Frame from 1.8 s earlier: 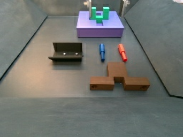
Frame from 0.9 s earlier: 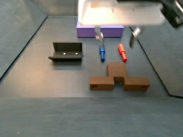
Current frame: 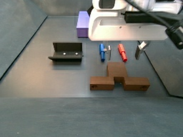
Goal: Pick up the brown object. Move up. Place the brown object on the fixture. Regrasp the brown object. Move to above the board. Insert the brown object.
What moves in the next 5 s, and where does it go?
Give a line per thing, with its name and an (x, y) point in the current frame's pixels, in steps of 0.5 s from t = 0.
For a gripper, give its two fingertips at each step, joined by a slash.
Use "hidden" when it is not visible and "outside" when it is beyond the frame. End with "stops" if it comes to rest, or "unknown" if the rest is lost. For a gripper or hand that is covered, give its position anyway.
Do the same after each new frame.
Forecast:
brown T-shaped block: (119, 78) (119, 78) (119, 78) (119, 78) (119, 78) (120, 78) (120, 79) (121, 79) (121, 75) (122, 72) (120, 65)
gripper: (108, 58)/(134, 58) (104, 61)/(128, 61) (102, 63)/(126, 62) (103, 64)/(126, 64) (103, 66)/(125, 66) (103, 68)/(125, 68) (110, 68)/(120, 67) (111, 69)/(121, 69) (110, 67)/(121, 67) (112, 60)/(123, 60) (110, 55)/(121, 55)

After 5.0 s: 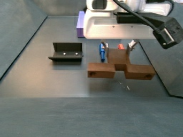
brown T-shaped block: (120, 65) (109, 62) (97, 55) (85, 47) (79, 40) (75, 40) (70, 44) (67, 47) (68, 48) (69, 47) (70, 47)
gripper: (110, 55)/(121, 55) (101, 50)/(112, 50) (90, 44)/(101, 45) (80, 33)/(91, 34) (75, 25)/(85, 27) (71, 27)/(80, 28) (65, 31)/(74, 32) (61, 33)/(70, 34) (65, 35)/(74, 36) (58, 32)/(79, 34) (55, 22)/(77, 24)

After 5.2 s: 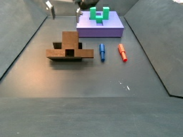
gripper: (53, 17)/(75, 21) (47, 16)/(71, 20) (47, 14)/(72, 17) (52, 16)/(74, 17) (55, 22)/(77, 19) (57, 26)/(78, 25) (57, 30)/(78, 28) (59, 36)/(79, 34) (60, 41)/(80, 39) (65, 40)/(74, 39) (65, 39)/(74, 39)

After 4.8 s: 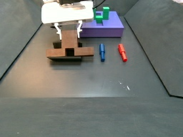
brown T-shaped block: (70, 45) (70, 45) (66, 27) (63, 12) hidden hidden hidden hidden hidden hidden hidden
gripper: (65, 39)/(74, 39) (65, 39)/(74, 39) (63, 35)/(72, 34) outside outside outside outside outside outside outside outside

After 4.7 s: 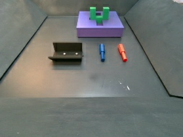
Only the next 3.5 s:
brown T-shaped block: hidden hidden (102, 1) (101, 2) (100, 7) (100, 12) (100, 13) (99, 14)
gripper: outside outside outside outside outside (99, 2)/(98, 4) (98, 3)/(98, 6) (96, 5)/(96, 8)

